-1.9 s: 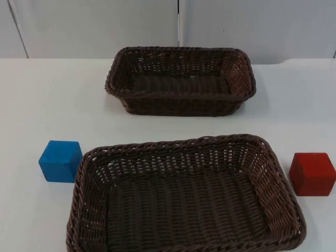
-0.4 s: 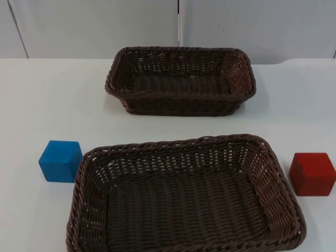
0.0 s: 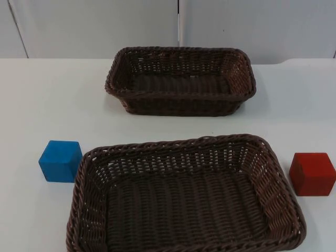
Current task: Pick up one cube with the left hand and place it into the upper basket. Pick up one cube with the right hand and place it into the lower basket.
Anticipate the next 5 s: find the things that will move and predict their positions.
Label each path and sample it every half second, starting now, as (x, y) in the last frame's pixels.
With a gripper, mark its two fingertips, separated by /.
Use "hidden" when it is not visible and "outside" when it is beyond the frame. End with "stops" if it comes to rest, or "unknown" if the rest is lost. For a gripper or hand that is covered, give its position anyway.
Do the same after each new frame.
left gripper: outside outside outside outside outside outside (0, 0)/(17, 2) (3, 46)/(73, 49) (24, 80)/(90, 82) (26, 98)/(90, 100) (27, 116)/(91, 118)

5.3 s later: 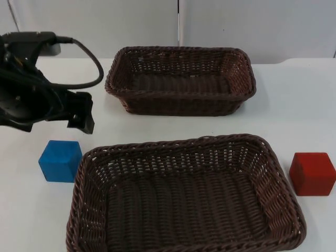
blue cube: (61, 161) (61, 161) (61, 161) (60, 154) (50, 109) (33, 47) (30, 42) (34, 44) (56, 37) (79, 30) (106, 28)
left gripper: (28, 127)/(91, 129) (31, 144)/(92, 146) (33, 154)/(92, 156) (32, 147)/(88, 150) (26, 101)/(70, 104) (4, 38)/(53, 40) (1, 32)/(50, 34) (6, 34)/(54, 36) (31, 27)/(75, 29) (56, 20)/(96, 22) (87, 18)/(121, 20)

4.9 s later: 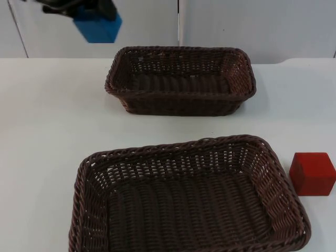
blue cube: (97, 24) (143, 44) (174, 59) (178, 72) (179, 83) (180, 83) stops
left gripper: (77, 14)/(112, 16) (128, 32)/(156, 37) (163, 48)/(185, 54) (168, 62)/(189, 68) (169, 72)/(189, 79) outside outside outside outside outside outside

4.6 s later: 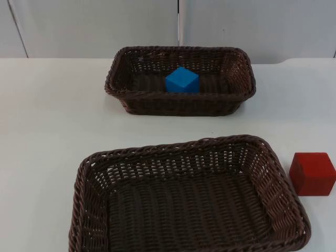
left gripper: outside outside (0, 29)/(51, 25) (0, 26)/(40, 23) (0, 25)/(34, 23) (0, 26)/(34, 24) (0, 26)/(35, 24) (0, 27)/(36, 25) (0, 29)/(36, 27) (0, 31)/(36, 30) (0, 34)/(36, 32)

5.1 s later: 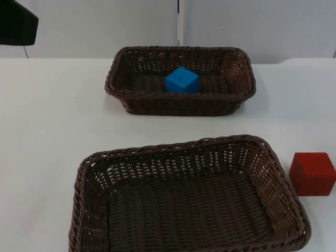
red cube: (313, 174) (313, 174) (313, 174) (313, 174) (313, 174) (314, 175) (329, 123) (335, 100) (335, 103) (335, 106) (321, 112)
right gripper: outside outside (306, 160)/(335, 159) (292, 173)/(335, 172) (290, 178)/(335, 176) (295, 174)/(335, 172) (320, 120)/(335, 117) (332, 96)/(335, 92) (332, 101)/(335, 94) (332, 106)/(335, 97) (313, 113)/(325, 101)

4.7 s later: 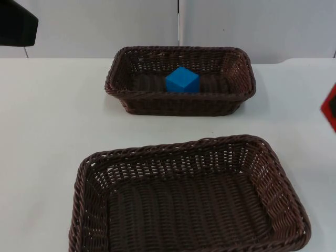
red cube: (335, 108) (310, 114) (285, 121) (261, 139) (239, 165) (217, 190) (208, 203) stops
right gripper: (332, 108)/(335, 98) (301, 116)/(318, 103) (269, 125)/(299, 107) (244, 145)/(278, 125) (223, 173)/(255, 153) (202, 201)/(231, 181) (190, 213)/(227, 189) (186, 208)/(231, 179) (188, 157)/(239, 128) (210, 104)/(267, 73) (243, 95)/(305, 65)

